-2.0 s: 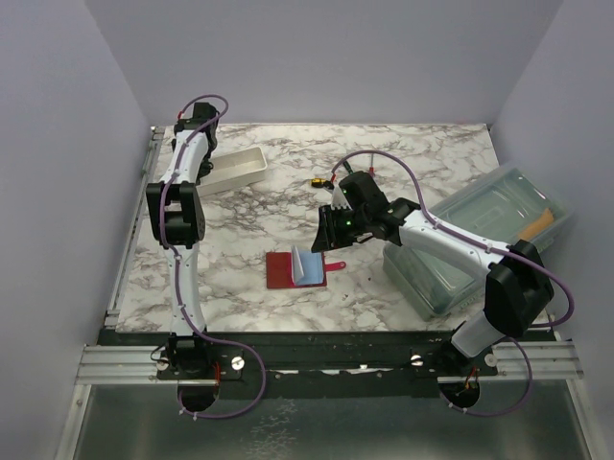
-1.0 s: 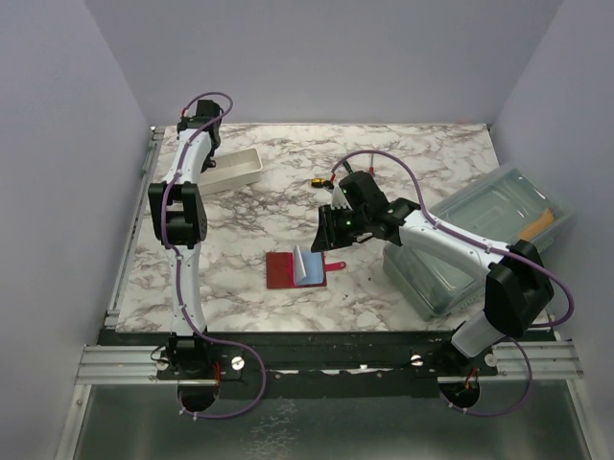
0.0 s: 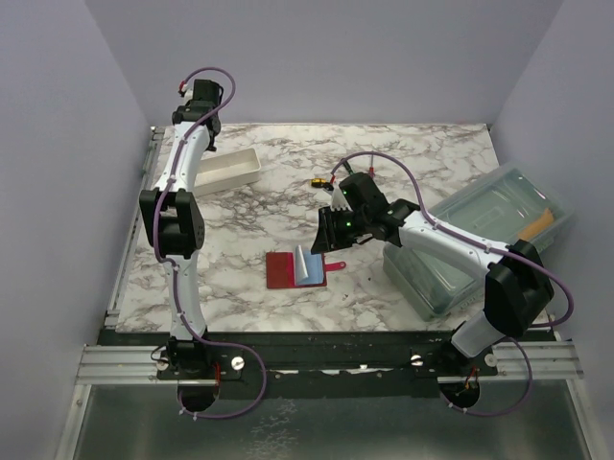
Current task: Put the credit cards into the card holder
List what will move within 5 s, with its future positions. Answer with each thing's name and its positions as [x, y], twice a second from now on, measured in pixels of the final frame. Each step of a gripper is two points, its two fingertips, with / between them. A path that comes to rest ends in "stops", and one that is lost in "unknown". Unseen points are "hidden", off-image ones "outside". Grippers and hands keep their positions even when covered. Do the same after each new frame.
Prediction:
black credit card: hidden hidden hidden hidden hidden hidden hidden hidden [238, 168] [285, 180] [295, 186]
robot's left gripper: [186, 152]/[186, 152] [178, 166]/[192, 166] [175, 178]/[190, 179] [176, 181]/[186, 182] [181, 179]/[182, 179] [183, 171]/[184, 172] [184, 167]/[184, 167] [186, 151]/[187, 151] [244, 163]/[244, 163] [278, 180]/[278, 180] [288, 186]/[288, 186]
robot's right gripper: [312, 252]/[318, 250] [312, 252]/[318, 250] [312, 252]/[318, 250] [312, 252]/[318, 250] [312, 252]/[318, 250] [312, 251]/[318, 250] [312, 251]/[318, 250] [313, 251]/[319, 250] [312, 244]/[320, 243] [291, 204]/[303, 203] [302, 196]/[302, 196]

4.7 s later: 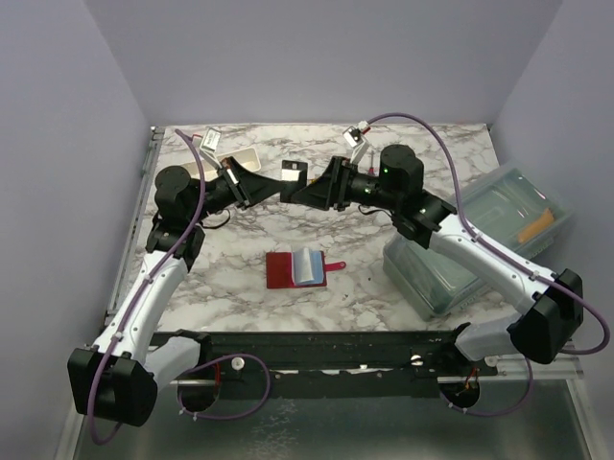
black credit card: [294, 181] [296, 188] [288, 217] [280, 243] [282, 246] [309, 244] [318, 251] [311, 260] [297, 268] [282, 273] [284, 272]
robot's left gripper: [284, 183]/[284, 183] [291, 188]/[292, 187] [293, 199]/[293, 199] [280, 243]/[280, 243] [274, 244]/[274, 244] [313, 242]/[313, 242] [315, 255]/[315, 255] [313, 261]/[313, 261] [300, 264]/[300, 264] [283, 269]/[283, 269] [288, 268]/[288, 268]
robot's right gripper: [294, 197]/[302, 196] [301, 200]/[301, 200] [304, 216]/[313, 216] [303, 279]/[324, 278] [295, 273]/[315, 270] [318, 279]/[319, 279] [326, 282]/[326, 282] [325, 282]/[325, 282] [311, 278]/[311, 278] [306, 274]/[306, 274] [305, 275]/[305, 275]

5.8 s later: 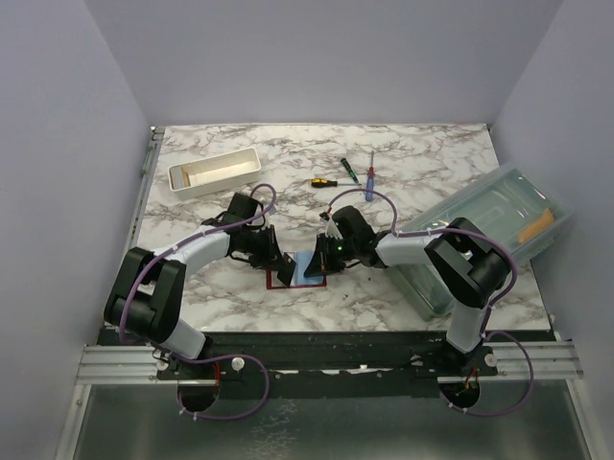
black credit card: [286, 269] [288, 270] [290, 270] [294, 265] [296, 264] [297, 265] [298, 266] [305, 267] [312, 268] stops
robot's left gripper: [288, 268]/[288, 268] [291, 267]/[291, 267] [292, 269]/[292, 269] [295, 263]/[295, 263] [297, 262]/[297, 262] [292, 266]/[301, 261] [290, 264]/[292, 264] [295, 270]/[300, 268] [300, 264]/[303, 263] [303, 272]/[305, 272] [307, 270]/[308, 270]
robot's right gripper: [305, 275]/[305, 275] [305, 275]/[305, 275] [305, 275]/[305, 275] [305, 275]/[305, 275] [309, 275]/[311, 275] [315, 274]/[315, 274] [315, 274]/[315, 274] [316, 274]/[317, 274] [321, 273]/[327, 273] [320, 269]/[328, 269] [312, 267]/[320, 267]

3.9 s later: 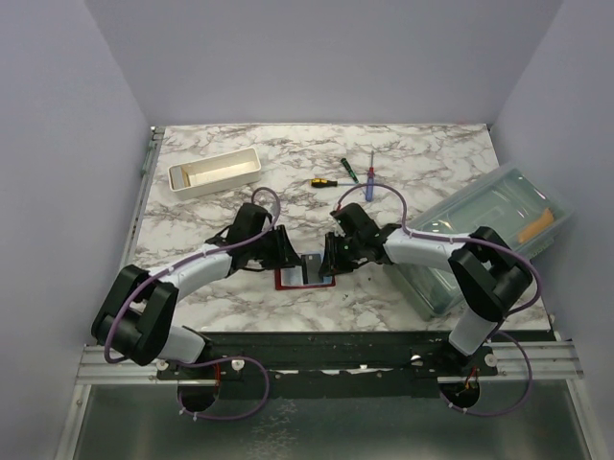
black credit card: [312, 268] [313, 267] [313, 266] [310, 265] [304, 267] [298, 269] stops
robot's left gripper: [296, 264]/[302, 262] [303, 273]/[304, 272] [306, 271]/[307, 271] [302, 268]/[309, 266] [265, 249]/[280, 242] [236, 223]/[256, 211] [195, 193]/[215, 177] [168, 171]/[193, 163] [163, 182]/[189, 180] [161, 185]/[185, 184] [164, 185]/[181, 184]
robot's right gripper: [321, 273]/[326, 273] [320, 269]/[328, 269] [315, 268]/[323, 268] [306, 267]/[314, 267] [285, 270]/[295, 269] [287, 270]/[303, 267] [289, 278]/[300, 275] [307, 256]/[319, 253] [311, 253]/[323, 251] stops

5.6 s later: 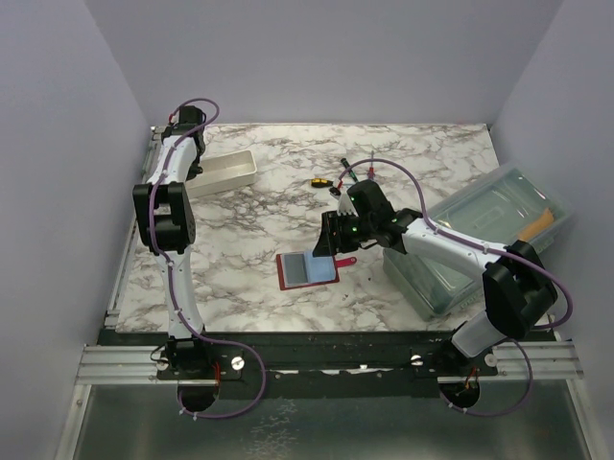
gold credit card: hidden hidden hidden [264, 133] [292, 161] [314, 191] [316, 233] [319, 274] [316, 273] [309, 266] [309, 261]
robot's left gripper: [173, 182]/[177, 182] [182, 176]/[182, 176] [201, 144]/[201, 144] [272, 148]/[272, 148] [301, 174]/[301, 174] [309, 199]/[310, 193] [294, 259]/[298, 256] [289, 274]/[291, 273] stops
robot's right gripper: [314, 254]/[325, 252] [315, 256]/[326, 253] [318, 255]/[329, 253] [314, 199]/[329, 199] [320, 170]/[326, 171] [321, 190]/[321, 190] [330, 250]/[330, 250] [320, 270]/[320, 270] [318, 270]/[318, 270] [312, 263]/[312, 263] [309, 255]/[309, 255]

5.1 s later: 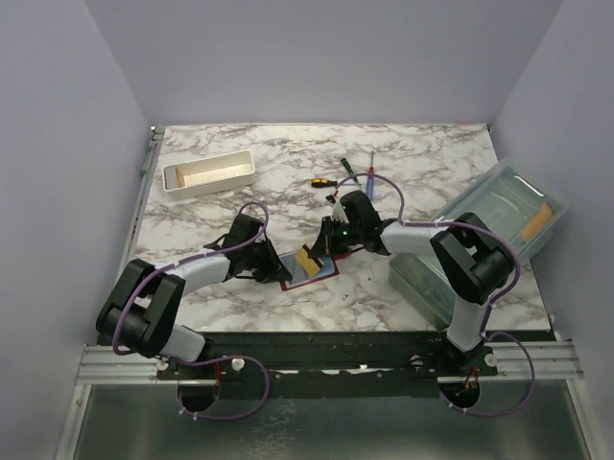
gold credit card: [309, 260] [328, 254] [360, 247] [388, 190] [393, 193] [398, 195] [403, 198] [367, 226] [340, 249] [321, 264] [316, 268]
clear plastic lidded box: [479, 243] [479, 243] [479, 243] [479, 243] [479, 229] [480, 215] [481, 200] stops
robot's left gripper: [290, 276]/[291, 275] [289, 265]/[295, 262] [305, 263]/[313, 259] [352, 290]/[367, 300] [412, 308]/[428, 315] [426, 303]/[441, 302] [389, 223]/[404, 216] [327, 222]/[349, 215] [275, 271]/[300, 261] [271, 286]/[293, 274] [271, 278]/[288, 269]
robot's right gripper: [310, 256]/[310, 256] [327, 248]/[327, 248] [358, 246]/[358, 246] [391, 184]/[391, 184] [410, 168]/[410, 168] [416, 183]/[416, 183] [409, 190]/[409, 190] [373, 216]/[373, 216] [329, 246]/[329, 246] [322, 263]/[322, 263] [314, 262]/[314, 262]

